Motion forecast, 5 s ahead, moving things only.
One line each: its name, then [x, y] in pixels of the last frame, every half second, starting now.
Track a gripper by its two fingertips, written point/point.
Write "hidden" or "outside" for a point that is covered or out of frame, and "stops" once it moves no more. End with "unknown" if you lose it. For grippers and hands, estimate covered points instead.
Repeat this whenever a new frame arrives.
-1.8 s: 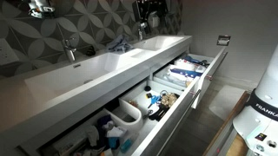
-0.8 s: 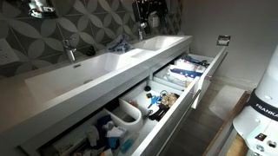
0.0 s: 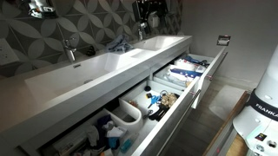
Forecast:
gripper: [164, 27]/[149, 33] [164, 27]/[149, 33] [163, 27]/[149, 33] [159, 14]/[145, 21] outside outside outside outside outside outside outside

